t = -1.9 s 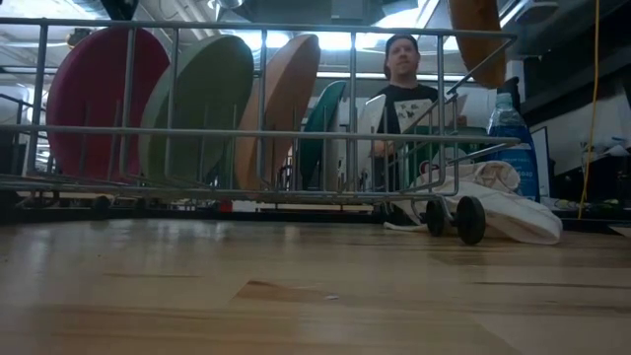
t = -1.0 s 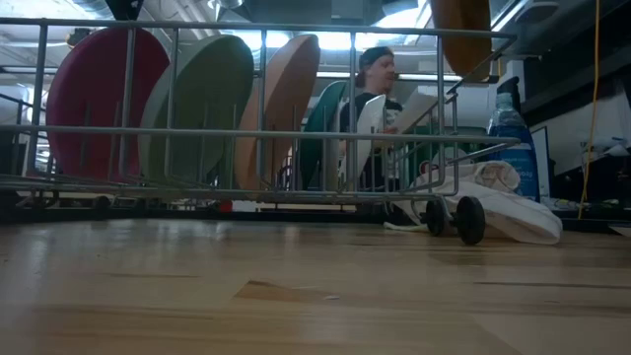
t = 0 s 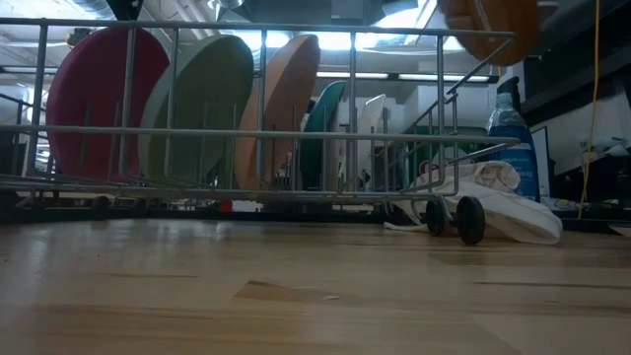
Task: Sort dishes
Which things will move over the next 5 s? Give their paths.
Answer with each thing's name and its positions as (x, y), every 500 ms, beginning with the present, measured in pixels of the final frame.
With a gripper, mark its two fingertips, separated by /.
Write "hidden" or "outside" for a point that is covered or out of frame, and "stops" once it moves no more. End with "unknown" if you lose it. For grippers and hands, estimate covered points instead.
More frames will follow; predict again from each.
orange divided plate: (489, 12) (479, 29) (429, 22) (361, 0) (360, 0) (343, 24) (349, 54) (350, 82) (350, 111) stops
black robot gripper: outside outside outside outside outside outside outside (356, 6)/(364, 19) (348, 30)/(361, 45) (348, 32)/(361, 48) (346, 44)/(361, 59)

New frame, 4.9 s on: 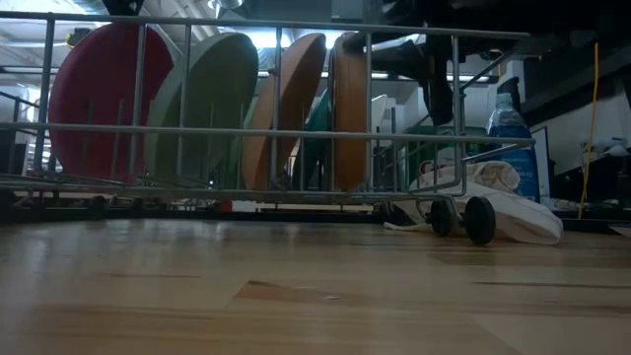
orange divided plate: (350, 111) (351, 111) (350, 109) (354, 104) (360, 103) (379, 104) (399, 104) (410, 106) (417, 110) (424, 110) (426, 109)
wire dish rack: (250, 124) (250, 124) (250, 124) (255, 124) (261, 123) (279, 120) (297, 117) (304, 116) stops
white cloth bag: (479, 202) (479, 202) (479, 202) (480, 202) (482, 202) (488, 203) (495, 204) stops
black robot gripper: (346, 43)/(361, 58) (345, 48)/(361, 64) (341, 33)/(363, 69) (354, 20)/(368, 58) (368, 30)/(379, 68) (386, 43)/(404, 73) (407, 47)/(429, 66) (436, 43)/(455, 47) (470, 37)/(483, 23) outside outside

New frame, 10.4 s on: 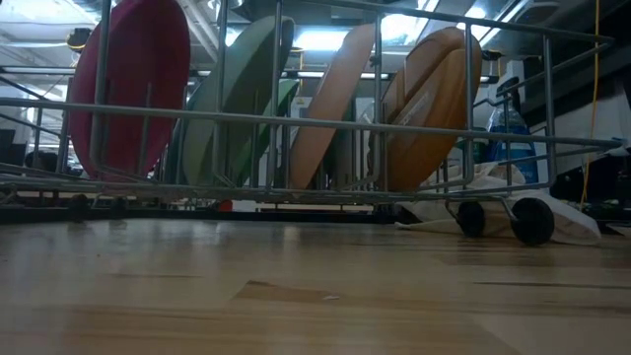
cream plate with blue rim: hidden hidden (627, 233) (625, 233) (625, 233) (625, 233) (621, 233) (619, 233) (618, 233) (615, 232) (612, 232)

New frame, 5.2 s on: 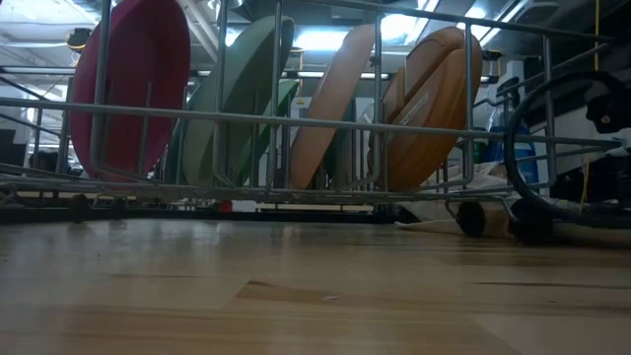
orange divided plate: (426, 109) (426, 109) (426, 109) (426, 109) (426, 109) (425, 109) (423, 109) (421, 109) (418, 109) (415, 108) (411, 108)
cream plate with blue rim: (611, 232) (611, 232) (611, 232) (605, 222) (597, 208) (603, 194) (611, 180) (618, 168) (625, 157) (629, 148) hidden
wire dish rack: (304, 116) (304, 116) (304, 116) (304, 116) (304, 116) (302, 117) (300, 117) (297, 118) (294, 118) (291, 118) (287, 118)

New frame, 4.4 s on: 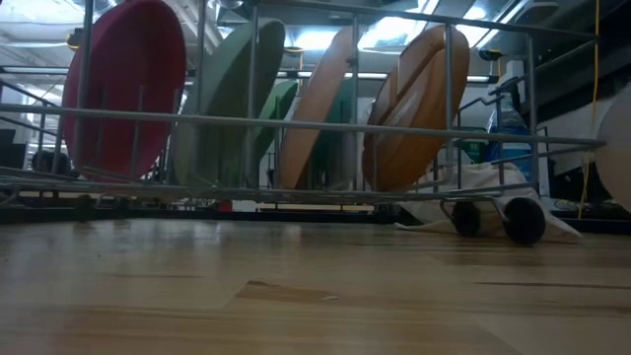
cream plate with blue rim: (629, 148) hidden hidden hidden (624, 5) (601, 0) hidden hidden hidden hidden (179, 30)

